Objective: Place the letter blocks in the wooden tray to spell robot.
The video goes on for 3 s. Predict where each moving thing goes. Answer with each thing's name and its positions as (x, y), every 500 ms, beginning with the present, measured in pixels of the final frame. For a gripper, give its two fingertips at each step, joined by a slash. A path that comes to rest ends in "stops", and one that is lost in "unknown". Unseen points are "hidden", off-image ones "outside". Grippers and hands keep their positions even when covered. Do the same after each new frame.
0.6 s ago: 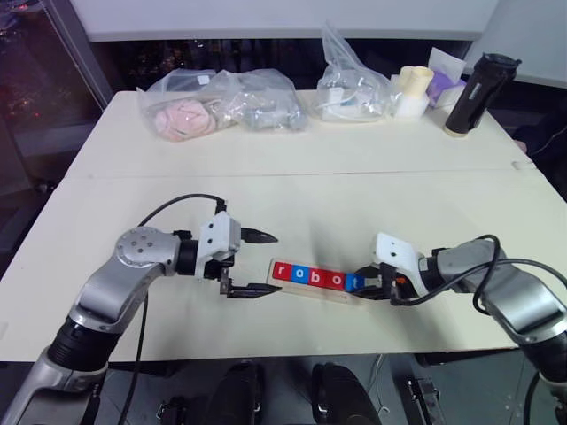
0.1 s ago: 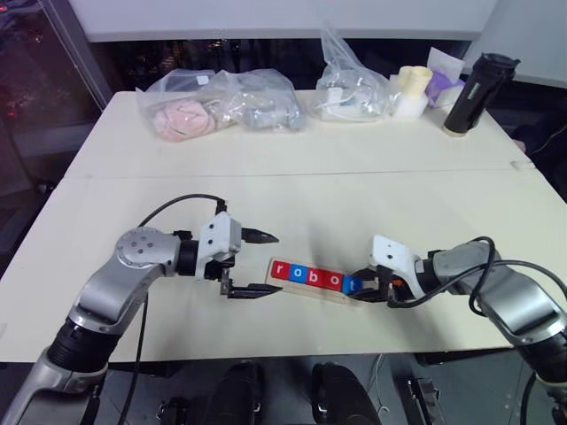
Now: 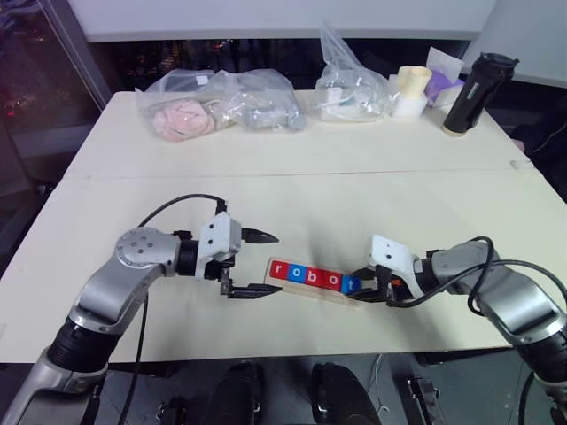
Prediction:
blue t block: (351, 285) (351, 278) (350, 275) (350, 274) (350, 273) stops
right gripper: (350, 275)/(346, 296) (354, 258)/(348, 291) (360, 251)/(352, 288) (364, 248)/(356, 285) (367, 244)/(358, 281) stops

